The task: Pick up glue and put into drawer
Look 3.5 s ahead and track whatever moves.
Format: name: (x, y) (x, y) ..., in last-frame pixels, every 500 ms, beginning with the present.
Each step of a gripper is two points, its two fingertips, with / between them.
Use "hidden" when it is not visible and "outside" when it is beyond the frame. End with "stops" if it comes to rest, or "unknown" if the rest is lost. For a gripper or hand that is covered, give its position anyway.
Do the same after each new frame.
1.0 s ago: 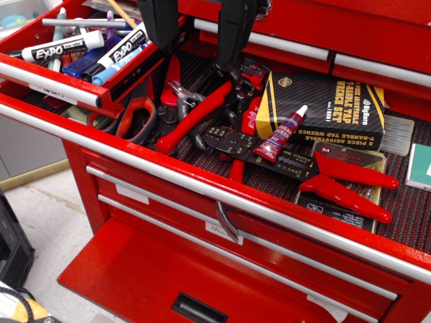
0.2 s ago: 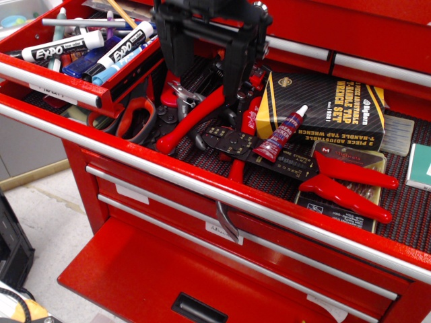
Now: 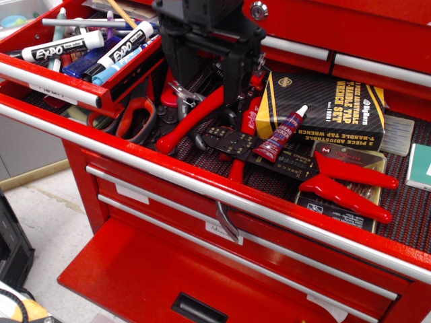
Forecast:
red glue tube: (280, 136) (280, 136) (280, 138) (278, 142) (274, 142) (219, 78) (112, 9) (81, 2)
black robot gripper: (185, 83)/(230, 104) (237, 106)/(278, 127) (260, 118)/(296, 144) (267, 134)/(300, 157) (266, 137)/(287, 151) (215, 73)/(228, 84) (111, 5)/(125, 18) (82, 0)/(95, 11)

